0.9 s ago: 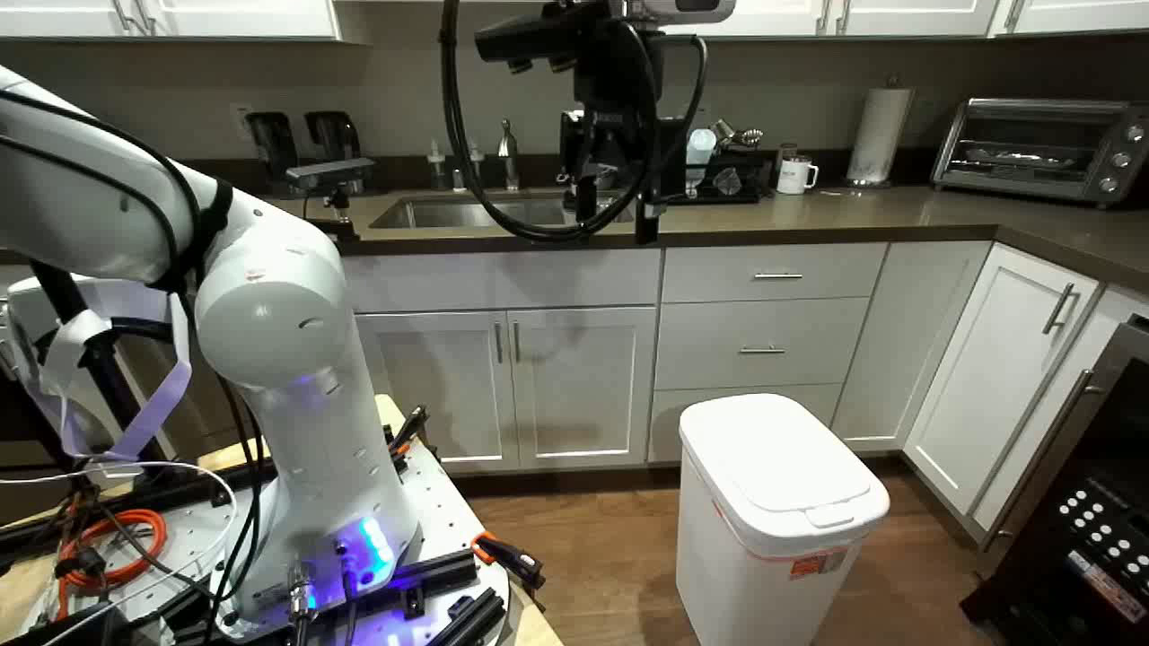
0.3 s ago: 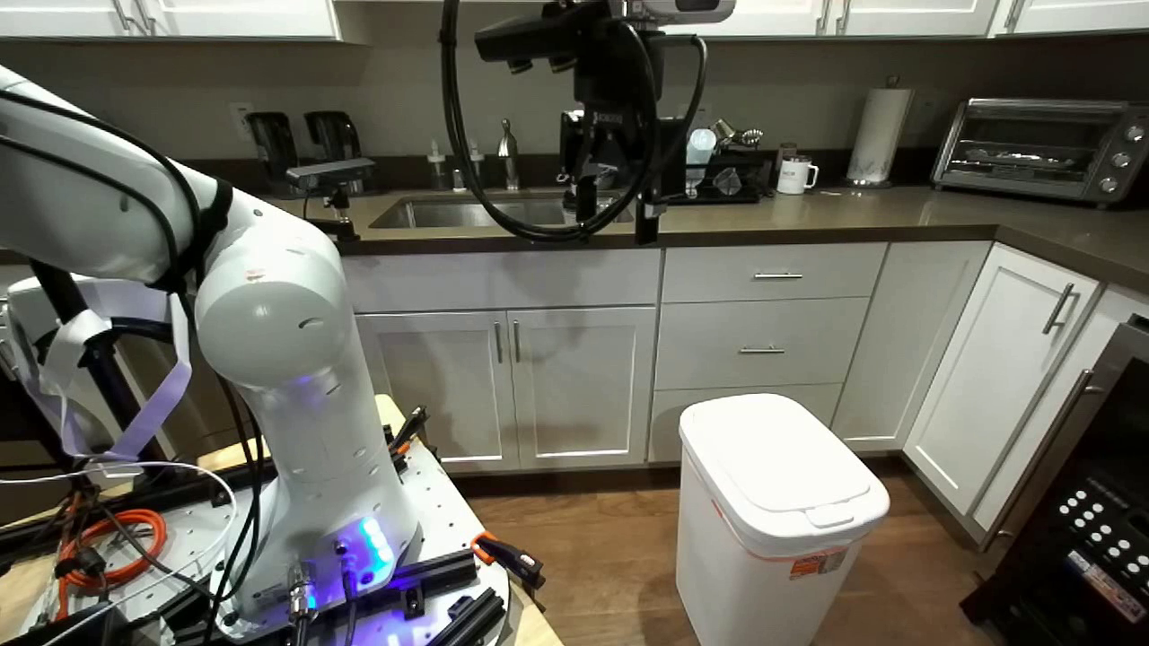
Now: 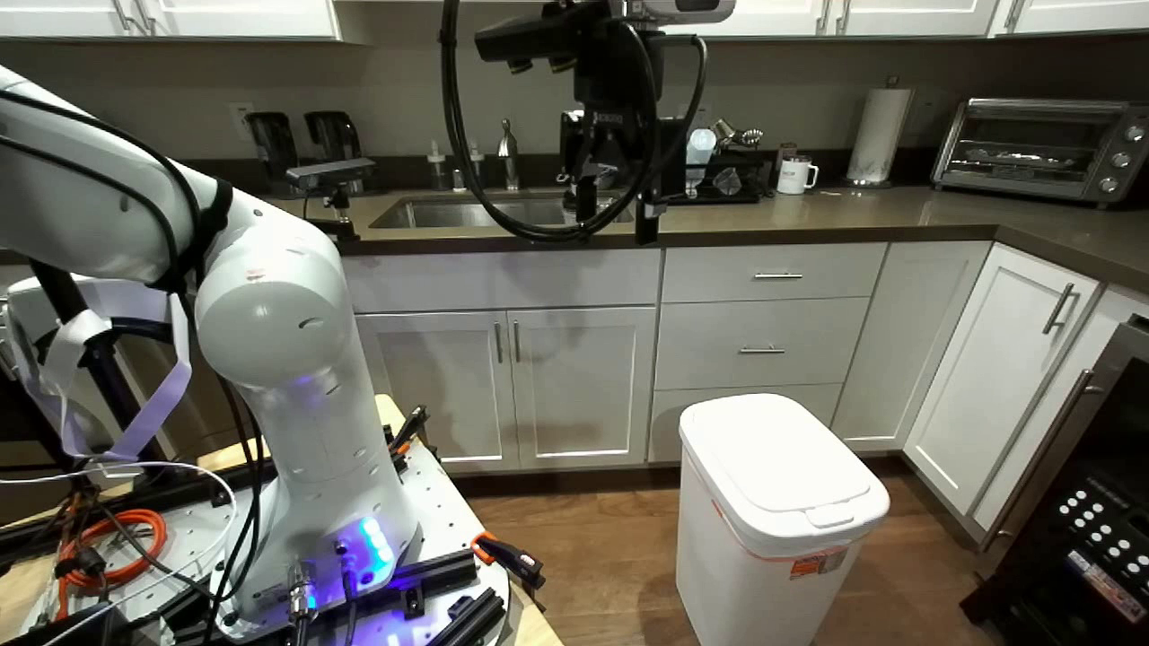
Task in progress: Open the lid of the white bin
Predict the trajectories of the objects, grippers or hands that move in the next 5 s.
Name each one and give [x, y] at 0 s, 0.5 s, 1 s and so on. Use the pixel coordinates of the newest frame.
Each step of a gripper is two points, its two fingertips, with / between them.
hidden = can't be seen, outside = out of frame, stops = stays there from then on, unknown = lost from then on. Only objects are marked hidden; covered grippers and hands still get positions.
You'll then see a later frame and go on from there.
black robot gripper: [585, 239]/[646, 244] [584, 245]/[642, 252] [560, 319]/[603, 348] [590, 357]/[624, 380] [619, 395]/[644, 413] [656, 400]/[683, 422] [714, 410]/[750, 439] [755, 426]/[797, 459] [784, 443]/[829, 478] [813, 460]/[861, 496] [825, 490]/[871, 532]

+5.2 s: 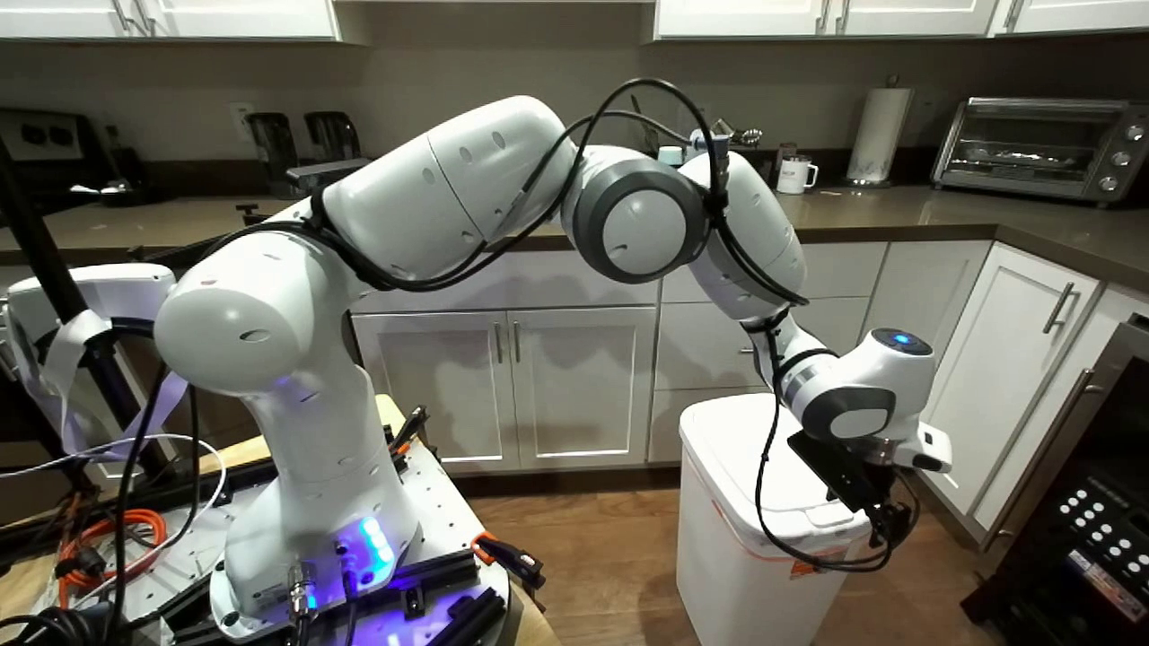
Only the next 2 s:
white bin lid: [774, 450] [774, 450] [776, 441] [749, 373] [747, 371]
black robot gripper: [829, 502]/[874, 547] [818, 521]/[857, 566] [837, 504]/[883, 544] [879, 408]/[927, 446] [892, 371]/[941, 409]

